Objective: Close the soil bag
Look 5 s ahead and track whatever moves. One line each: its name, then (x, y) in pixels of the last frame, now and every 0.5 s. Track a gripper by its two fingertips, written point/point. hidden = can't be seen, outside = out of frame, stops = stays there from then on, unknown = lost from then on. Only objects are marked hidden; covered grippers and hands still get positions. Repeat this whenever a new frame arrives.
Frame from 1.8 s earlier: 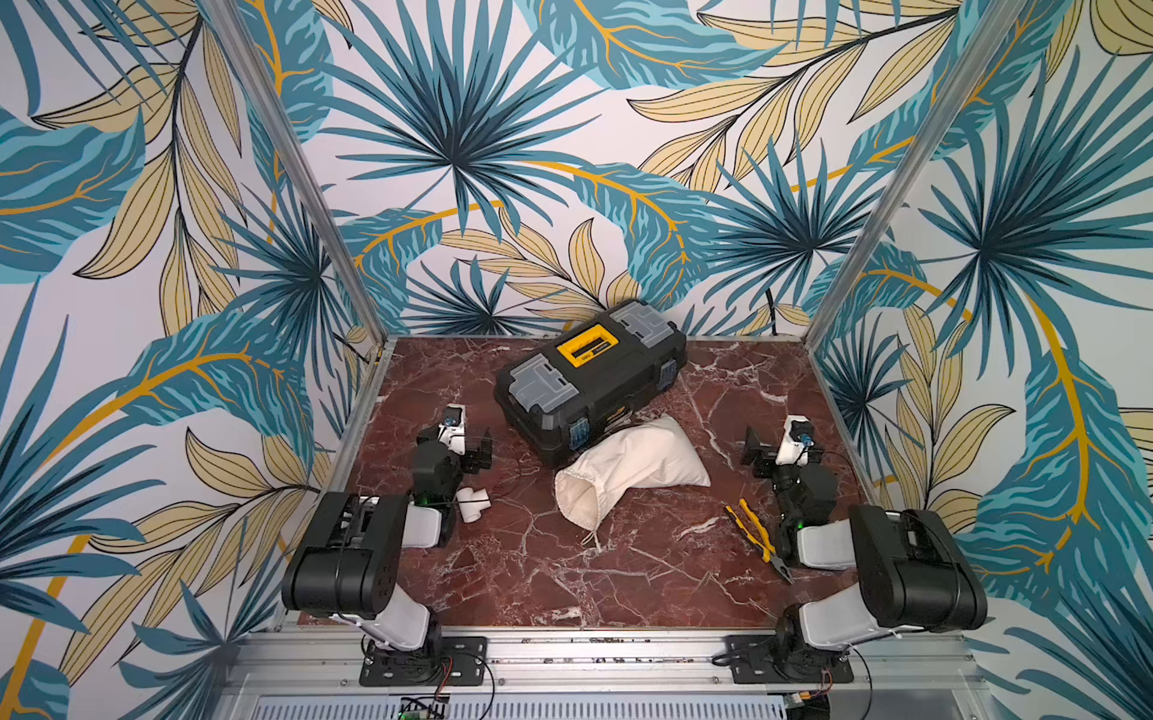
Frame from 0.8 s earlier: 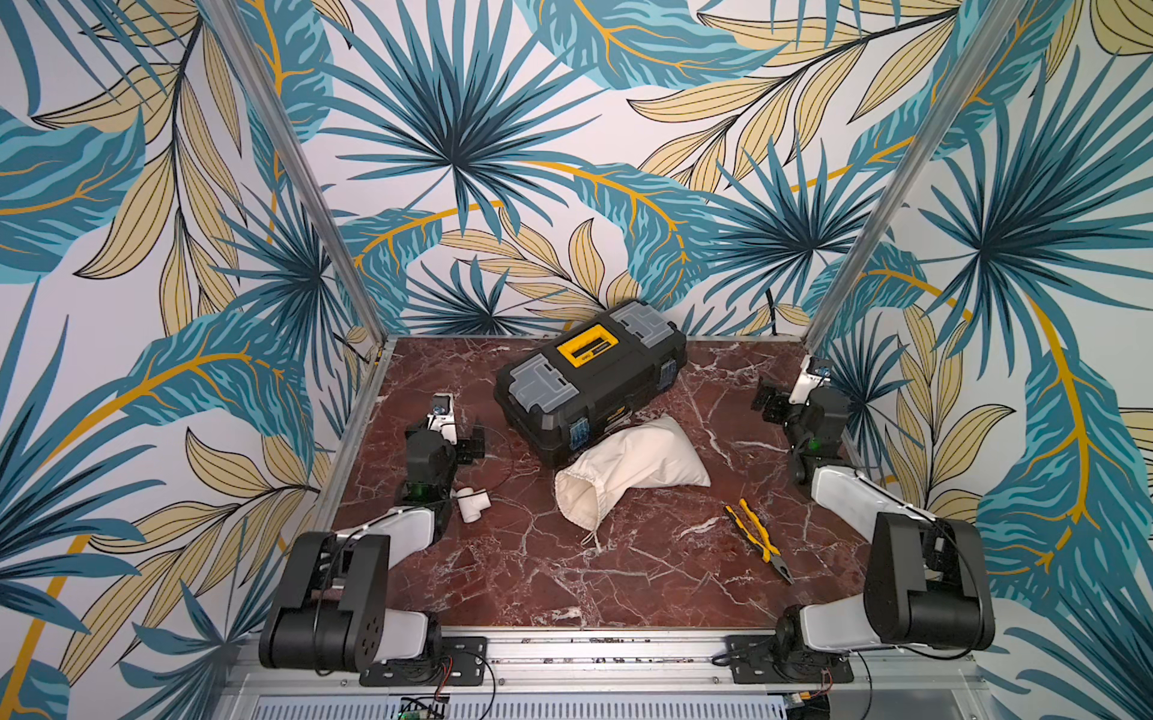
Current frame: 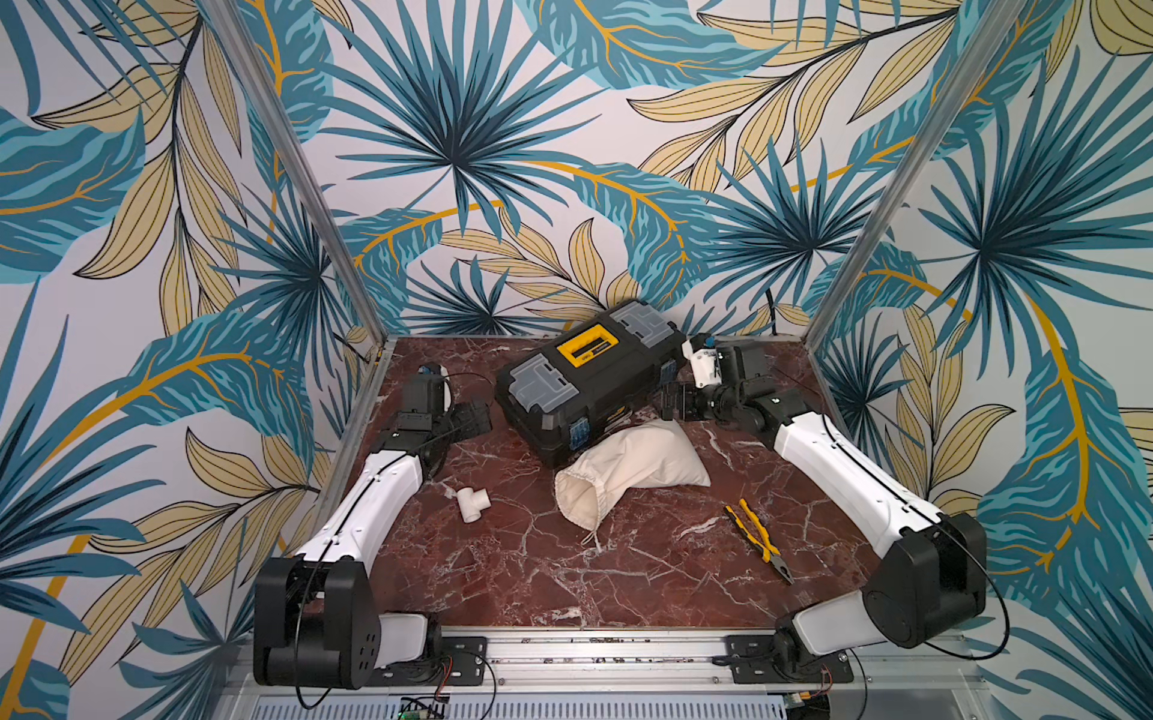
cream cloth drawstring bag: (631, 468) (631, 468) (631, 468) (631, 468) (631, 468) (643, 463) (658, 466) stops
robot's left gripper: (444, 422)/(487, 410) (461, 439)/(502, 427) (485, 448)/(522, 439) (487, 450)/(524, 442) (490, 453)/(527, 445) (516, 424)/(555, 424) (556, 401)/(597, 405) (576, 391)/(616, 404) (587, 418)/(630, 437) (598, 410)/(641, 429) (605, 409)/(647, 430)
robot's right gripper: (649, 398)/(687, 397) (590, 441)/(631, 426) (571, 475)/(610, 451) (576, 495)/(618, 470) (608, 485)/(616, 481) (634, 443)/(635, 442) (674, 426)/(675, 425) (667, 424)/(668, 424) (648, 422)/(649, 422) stops

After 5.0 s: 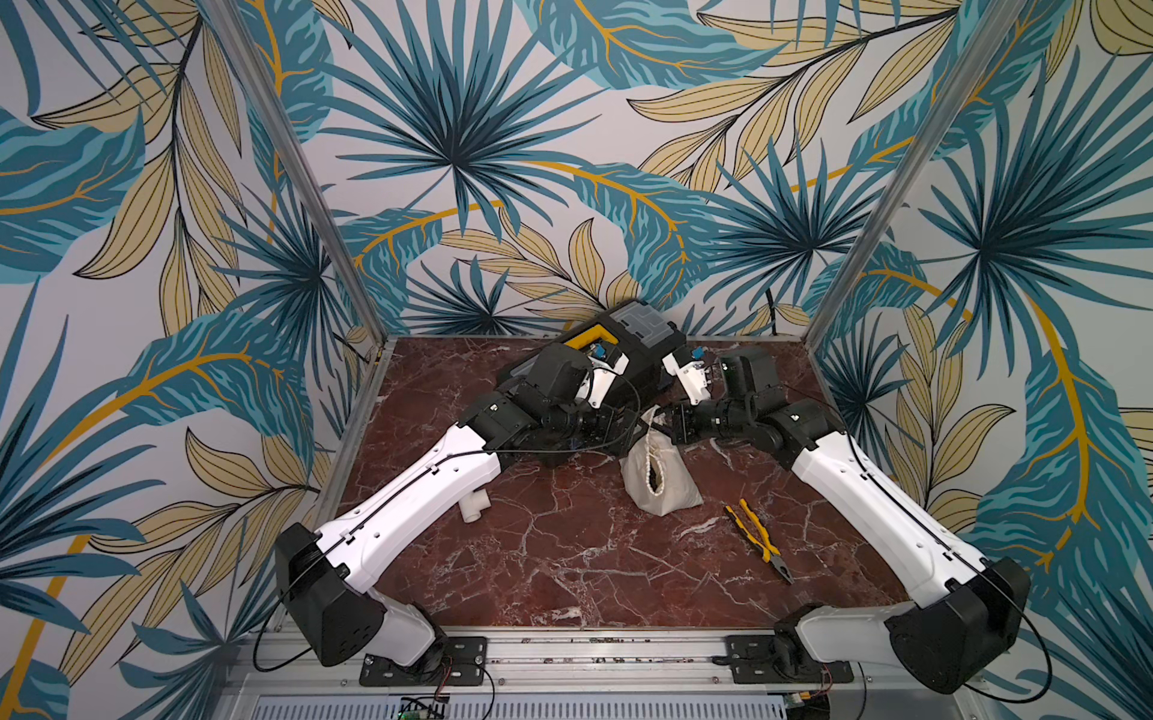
robot's left gripper: (605, 409)/(647, 430) (616, 415)/(658, 438) (615, 403)/(653, 423) (615, 412)/(639, 425) (627, 401)/(635, 405) (623, 401)/(642, 412) (626, 418)/(658, 438) (621, 408)/(662, 432) (622, 413)/(657, 433) (637, 424)/(639, 425) (645, 415)/(647, 415)
robot's right gripper: (646, 420)/(646, 420) (646, 422)/(647, 422) (646, 423)/(647, 422) (648, 422)/(649, 422) (650, 415)/(662, 412) (671, 430)/(677, 429) (667, 408)/(667, 407) (665, 408)/(666, 408) (666, 408)/(666, 408) (666, 408)/(666, 408) (660, 420)/(679, 419)

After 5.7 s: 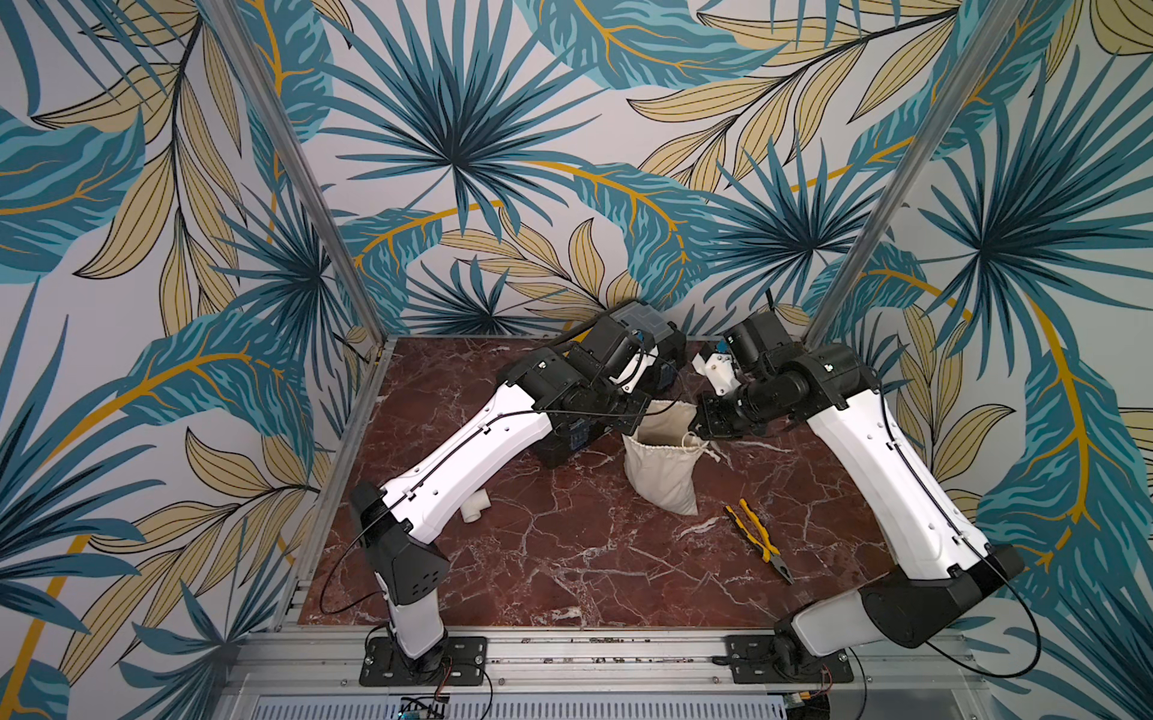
robot's left gripper: (637, 413)/(638, 413) (624, 419)/(626, 420) (620, 419)/(621, 419) (597, 401)/(621, 409) (612, 406)/(623, 411) (615, 415)/(616, 415) (612, 407)/(614, 408) (626, 404)/(627, 404) stops
robot's right gripper: (690, 431)/(691, 431) (683, 409)/(684, 409) (680, 425)/(684, 425) (681, 414)/(682, 414) (679, 414)/(680, 414) (679, 416)/(680, 416) (667, 409)/(673, 408) (660, 401)/(676, 399) (624, 420)/(645, 412) (621, 435)/(651, 421) (638, 428)/(672, 415)

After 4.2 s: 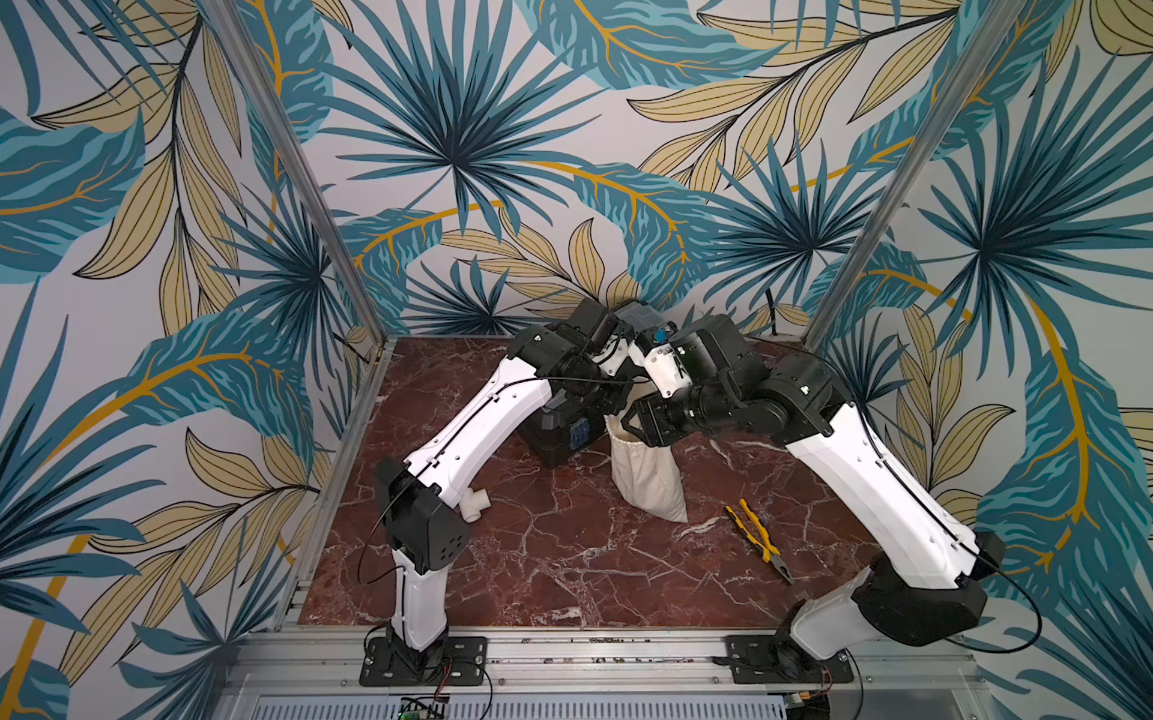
robot's right gripper: (624, 425)/(646, 415) (629, 428)/(661, 415) (626, 438)/(660, 422) (626, 443)/(660, 428) (643, 438)/(674, 426) (650, 431)/(667, 425) (667, 426)/(668, 425) (706, 426)/(707, 426) (748, 399)/(748, 399) (742, 381)/(743, 381) (728, 362)/(728, 362)

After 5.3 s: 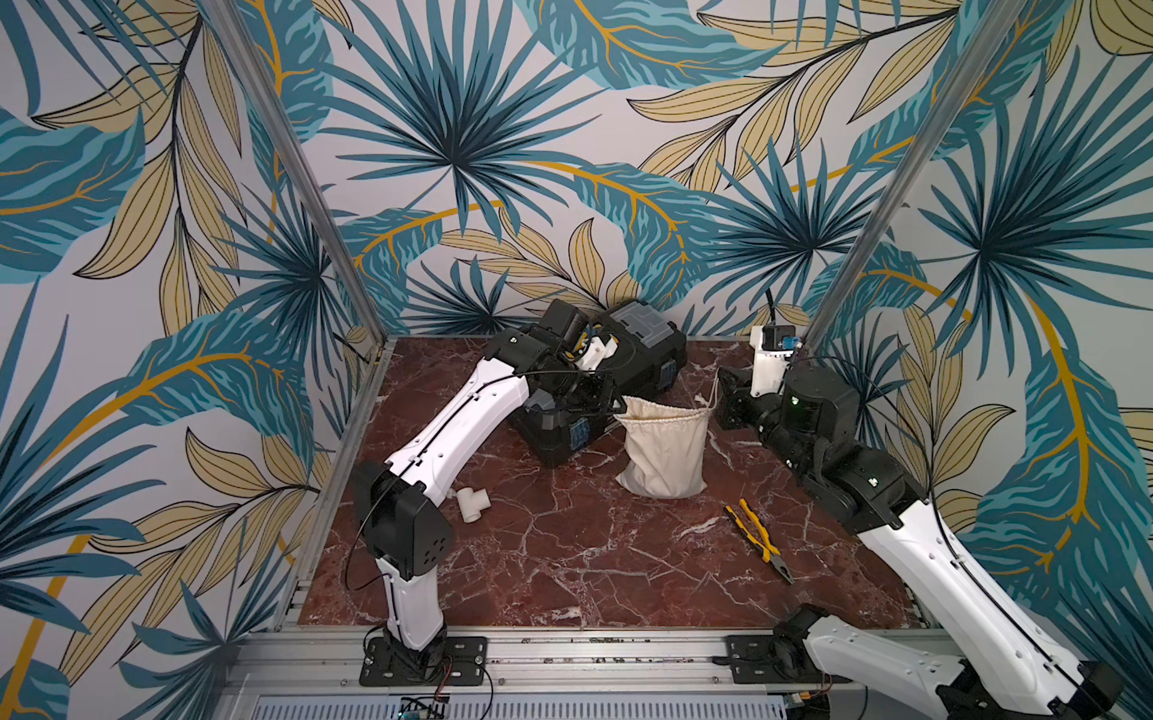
cream cloth drawstring bag: (663, 446) (661, 445) (661, 440) (655, 432) (655, 427) (651, 428) (651, 426) (653, 431) (650, 436) (659, 445) (658, 445)
robot's left gripper: (613, 410)/(625, 409) (620, 406)/(626, 405) (617, 414)/(619, 413) (616, 383)/(636, 385) (632, 347)/(651, 358) (659, 358)/(672, 378) (667, 363)/(677, 382) (676, 370)/(686, 388) (678, 363)/(687, 379) (683, 368)/(686, 374) (683, 371)/(686, 377)
robot's right gripper: (720, 371)/(721, 371) (713, 367)/(713, 367) (722, 355)/(722, 355) (704, 339)/(705, 339) (699, 329)/(700, 329) (697, 330)/(697, 330) (694, 332)/(694, 331) stops

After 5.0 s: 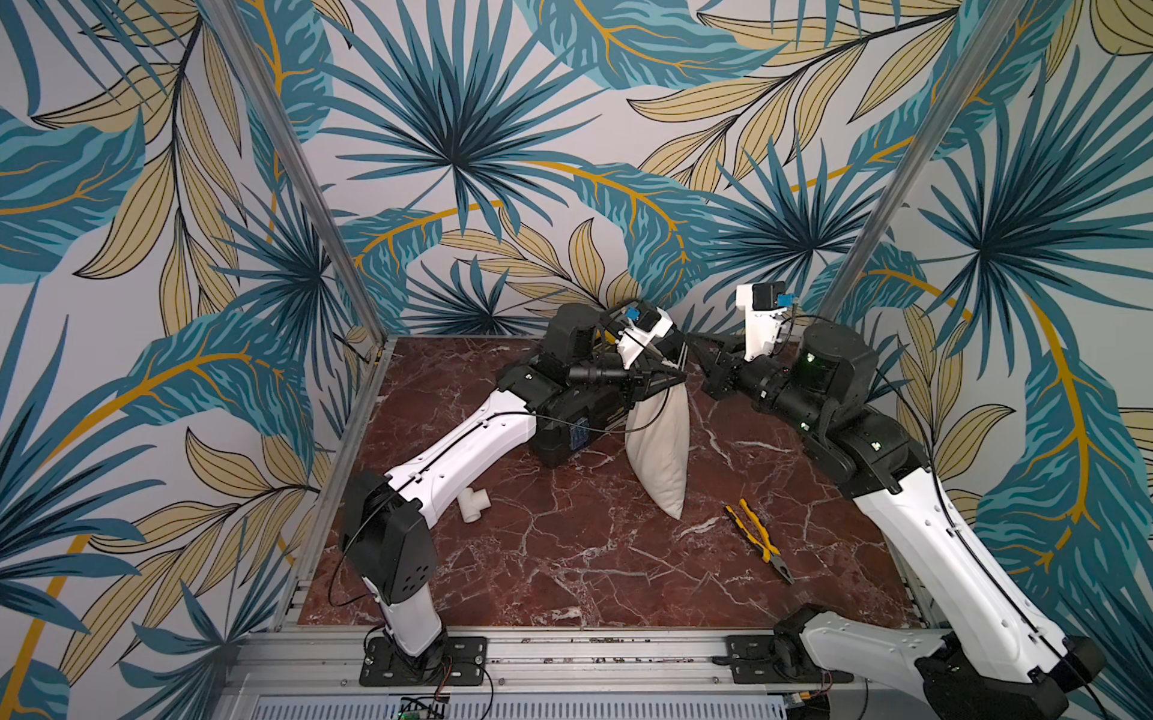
robot's left gripper: (683, 371)/(686, 377) (681, 382)/(684, 388) (680, 383)/(683, 390) (674, 383)/(678, 388) (666, 391)/(670, 396) (658, 398)/(664, 406) (644, 381)/(674, 410) (663, 364)/(684, 400) (690, 377)/(698, 412) (711, 378)/(713, 403) (717, 396)/(717, 402)
robot's right gripper: (687, 337)/(688, 336) (692, 349)/(692, 349) (700, 348)/(700, 348) (705, 348)/(706, 348) (712, 345)/(713, 345) (716, 338)/(717, 337) (728, 349)/(728, 349) (725, 348)/(726, 348) (718, 346)/(718, 346) stops

